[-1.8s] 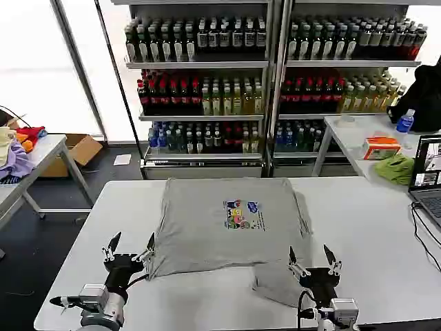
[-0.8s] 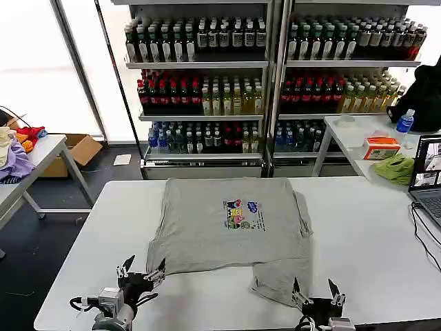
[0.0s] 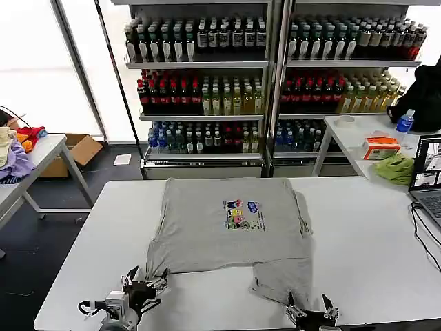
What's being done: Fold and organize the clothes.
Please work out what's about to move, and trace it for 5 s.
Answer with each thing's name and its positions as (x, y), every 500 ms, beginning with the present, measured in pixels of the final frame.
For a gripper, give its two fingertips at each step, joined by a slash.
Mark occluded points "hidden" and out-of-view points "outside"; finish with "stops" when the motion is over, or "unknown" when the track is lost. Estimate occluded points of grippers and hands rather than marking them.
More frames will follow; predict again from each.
gray printed shirt: (233, 228) (233, 228) (232, 228) (233, 226) (231, 213) (229, 208) stops
robot's left gripper: (148, 265)/(159, 266) (155, 271)/(155, 271) (157, 272)/(158, 272) (159, 256)/(159, 256) (154, 230)/(154, 230) (159, 213)/(159, 213) (164, 208)/(164, 208) (157, 211)/(177, 210) (154, 211)/(174, 211) (147, 207)/(169, 206) (147, 219)/(169, 219)
robot's right gripper: (291, 293)/(319, 293) (302, 296)/(302, 296) (299, 291)/(299, 291) (297, 254)/(297, 254) (295, 214)/(295, 214) (287, 183)/(287, 183) (282, 183)/(282, 183) (272, 192)/(293, 190) (273, 194)/(294, 195) (280, 195)/(302, 198) (293, 218)/(316, 220)

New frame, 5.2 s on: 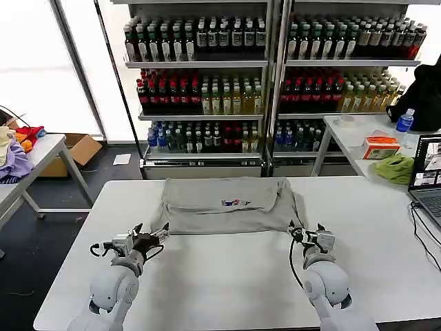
gray printed shirt: (229, 205) (229, 205) (229, 206) (229, 211) (231, 222) (234, 242) (238, 252) stops
robot's left gripper: (146, 222)/(168, 221) (157, 225)/(158, 225) (157, 232)/(158, 232) (154, 234)/(154, 234) (150, 245)/(150, 245) (149, 270)/(149, 270) (150, 281)/(150, 282) (136, 283)/(164, 285) (130, 247)/(158, 247) (145, 207)/(170, 212) (154, 194)/(175, 199)
robot's right gripper: (294, 221)/(317, 223) (304, 227)/(304, 227) (302, 233)/(302, 233) (305, 236)/(305, 236) (310, 242)/(310, 242) (321, 263)/(321, 263) (325, 284)/(325, 284) (318, 284)/(347, 286) (334, 235)/(365, 239) (313, 191)/(338, 187) (294, 179)/(315, 175)

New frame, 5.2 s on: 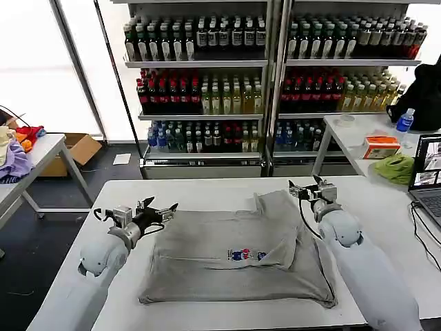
gray printed shirt: (238, 254) (238, 254) (238, 254) (238, 254) (238, 254) (238, 254) (238, 253) (238, 254) (237, 261) (236, 268) (237, 270)
robot's left gripper: (157, 197)/(177, 202) (158, 205)/(177, 209) (161, 206)/(179, 209) (172, 212)/(172, 212) (173, 218)/(173, 218) (175, 217)/(175, 217) (172, 212)/(172, 212) (167, 210)/(167, 210) (166, 222)/(166, 222) (167, 237)/(167, 237) (158, 242)/(176, 247)
robot's right gripper: (289, 180)/(310, 176) (279, 186)/(298, 182) (273, 193)/(292, 190) (282, 198)/(282, 198) (284, 203)/(284, 203) (285, 201)/(285, 201) (290, 190)/(290, 190) (292, 193)/(292, 193) (301, 216)/(301, 216) (310, 241)/(310, 241) (301, 254)/(319, 253)

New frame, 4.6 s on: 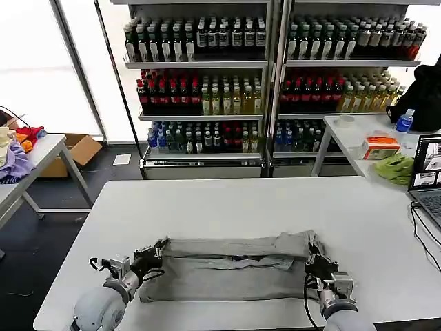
gray printed shirt: (236, 269) (237, 270) (237, 270) (237, 270) (237, 270) (226, 270) (197, 269) (169, 268) (142, 264) (142, 263) (153, 263)
robot's left gripper: (167, 239)/(167, 239) (156, 243)/(177, 249) (154, 238)/(176, 243) (147, 241)/(170, 244) (156, 249)/(167, 249) (162, 255)/(162, 255) (161, 258)/(161, 258) (103, 250)/(103, 250) (38, 229)/(38, 229) (114, 238)/(114, 238) (163, 242)/(163, 242)
robot's right gripper: (311, 244)/(311, 244) (298, 256)/(323, 255) (309, 253)/(335, 252) (319, 236)/(347, 236) (320, 232)/(348, 233) (322, 227)/(350, 228) (320, 226)/(348, 227) (317, 220)/(345, 220) (319, 218)/(348, 219) (332, 225)/(362, 228) (336, 234)/(367, 237)

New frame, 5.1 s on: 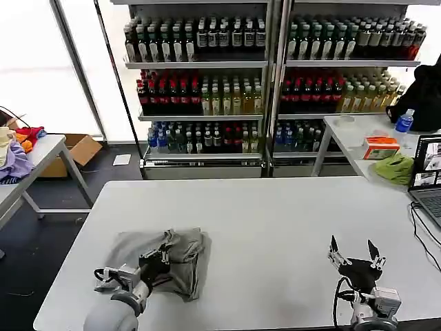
gray printed shirt: (155, 263) (158, 263) (165, 262) (169, 261) (169, 261) (169, 261) (169, 261) (169, 261) (137, 256) (98, 249) (83, 246)
robot's left gripper: (169, 241)/(169, 241) (186, 239)/(187, 239) (185, 237)/(207, 240) (207, 237)/(228, 236) (153, 229)/(175, 225) (130, 235)/(153, 232) (127, 244)/(149, 241) (140, 249)/(140, 249) (141, 250)/(141, 250) (88, 240)/(88, 240) (46, 218)/(46, 218)
robot's right gripper: (336, 236)/(366, 239) (335, 239)/(366, 242) (332, 240)/(362, 243) (329, 236)/(359, 239) (321, 231)/(350, 233) (319, 230)/(347, 231) (319, 231)/(347, 233) (320, 229)/(348, 230) (321, 226)/(350, 227) stops

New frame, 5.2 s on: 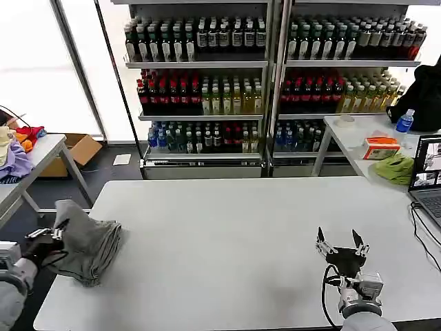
gray printed shirt: (83, 245) (124, 245) (160, 252) (172, 253) (182, 254) (182, 254) (182, 254) (182, 254) (187, 253) (210, 246) (230, 238)
robot's left gripper: (60, 220)/(60, 220) (141, 229)/(141, 229) (177, 232)/(200, 238) (195, 225)/(218, 229) (161, 219)/(185, 221) (133, 221)/(158, 222) (121, 223)/(146, 222) (118, 223)/(143, 221) (121, 227)/(146, 225) (122, 226)/(147, 224) (125, 227)/(150, 225)
robot's right gripper: (323, 226)/(351, 228) (323, 232)/(352, 234) (322, 236)/(351, 239) (314, 235)/(342, 236) (279, 233)/(303, 235) (240, 235)/(262, 236) (218, 241)/(239, 240) (221, 247)/(221, 247) (226, 248)/(226, 248) (245, 235)/(245, 235) (266, 222)/(287, 220)

